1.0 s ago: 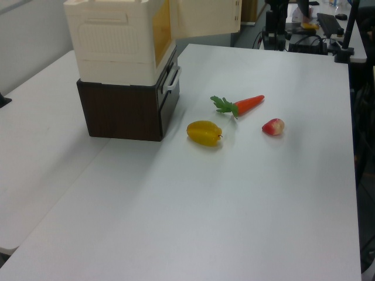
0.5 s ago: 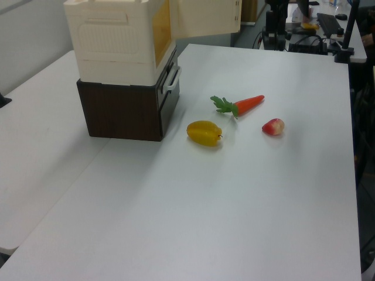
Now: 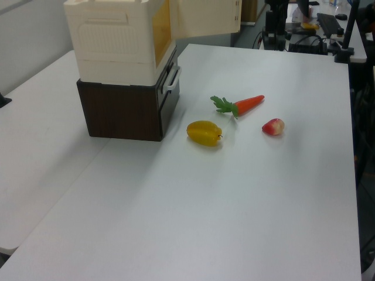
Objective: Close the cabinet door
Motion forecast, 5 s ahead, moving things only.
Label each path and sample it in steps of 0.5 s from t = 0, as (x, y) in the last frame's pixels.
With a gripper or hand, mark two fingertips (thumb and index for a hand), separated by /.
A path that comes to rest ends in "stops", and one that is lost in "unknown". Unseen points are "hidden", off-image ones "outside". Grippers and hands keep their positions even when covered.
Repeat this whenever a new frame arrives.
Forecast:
cream cabinet door: (207, 13) (207, 13) (207, 13) (207, 13) (207, 13) (207, 13) (207, 13) (207, 13) (208, 13) (207, 17) (195, 27)
human hand: outside outside outside outside outside outside outside outside (371, 8)/(373, 11) (368, 10)/(372, 15) (368, 15)/(372, 20)
gripper: (280, 35)/(272, 44) (279, 36)/(272, 44) (278, 39)/(273, 45) (276, 44)/(276, 44) (278, 39)/(278, 39) (280, 28)/(280, 28) (273, 16)/(273, 16) (251, 12)/(251, 12) (244, 9)/(244, 9) (228, 13)/(228, 14) (214, 27)/(214, 27)

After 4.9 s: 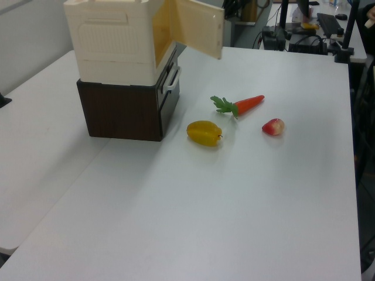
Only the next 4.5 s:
cream cabinet door: (199, 26) (177, 31) (171, 31) (166, 30) stops
human hand: (368, 15)/(372, 19) (367, 19)/(371, 23) (363, 20)/(368, 24) (362, 18)/(366, 22) (363, 20)/(367, 24) (367, 24)/(371, 28) outside outside outside outside
gripper: (217, 25)/(217, 26) (196, 37)/(196, 37) (173, 45)/(173, 45) (164, 40)/(164, 40) (160, 41)/(160, 41) (162, 42)/(162, 43) (196, 49)/(196, 49) (236, 62)/(235, 62) (267, 56)/(261, 62) (283, 44)/(275, 52)

